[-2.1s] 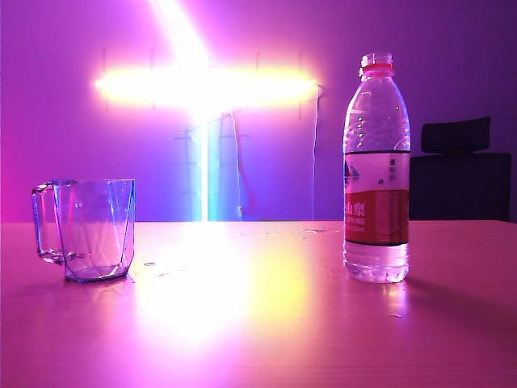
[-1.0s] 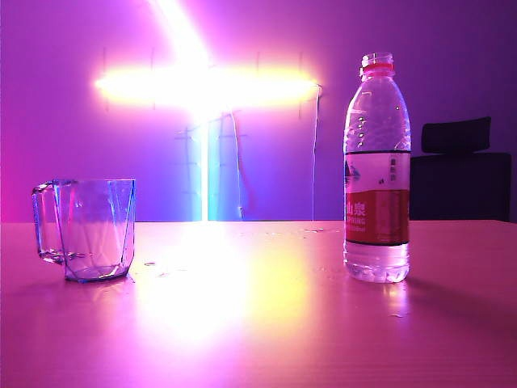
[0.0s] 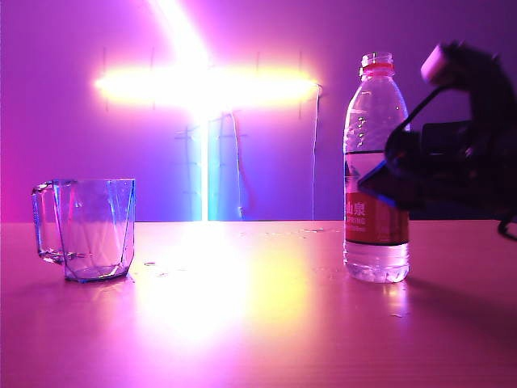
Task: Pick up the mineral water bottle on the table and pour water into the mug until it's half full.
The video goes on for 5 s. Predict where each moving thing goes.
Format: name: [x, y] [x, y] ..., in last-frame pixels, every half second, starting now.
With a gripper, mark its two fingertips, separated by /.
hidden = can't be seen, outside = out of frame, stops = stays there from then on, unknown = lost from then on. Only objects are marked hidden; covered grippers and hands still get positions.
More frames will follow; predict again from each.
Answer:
clear plastic water bottle with red label: [377, 169] [378, 169] [378, 169] [299, 151] [225, 149] [192, 165] [203, 176] [210, 169] [212, 166] [216, 163] [216, 161]
robot's left gripper: [6, 198]/[6, 198] [6, 198]/[6, 198] [5, 198]/[5, 198] outside outside outside stops
robot's right gripper: [362, 185]/[419, 189] [338, 203]/[392, 209] [349, 202]/[381, 206] [308, 166]/[328, 167] [221, 188]/[236, 177] [214, 197]/[223, 178] [229, 195]/[235, 174] [234, 192]/[237, 170] [242, 184]/[242, 162] [249, 179]/[247, 156] [249, 176]/[247, 153]

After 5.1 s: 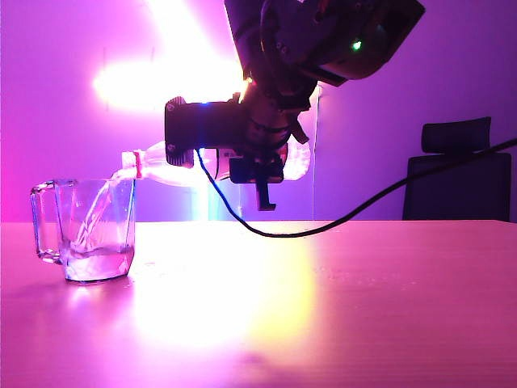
clear plastic water bottle with red label: [216, 161] [214, 160] [214, 160] [203, 154] [209, 104] [291, 110] [352, 155] [359, 169] stops
robot's right gripper: [247, 175]/[245, 153] [246, 174]/[244, 152] [245, 174]/[244, 152] [233, 173]/[235, 152] [227, 145]/[238, 127] [287, 149]/[308, 147] [349, 192]/[370, 194] [334, 202]/[355, 206] [330, 205]/[382, 216] [366, 183]/[421, 196] [419, 86]/[462, 106]

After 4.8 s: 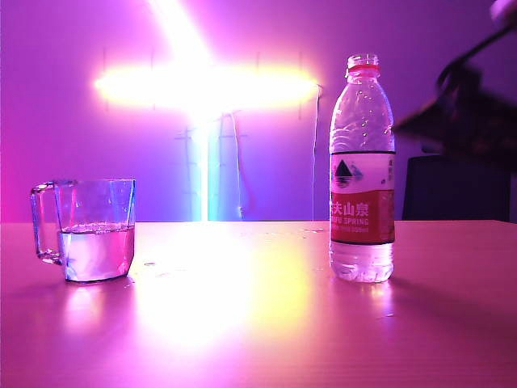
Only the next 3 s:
robot's right gripper: [397, 120]/[455, 139] [470, 63]/[470, 63] [506, 92]/[506, 92] outside outside outside outside

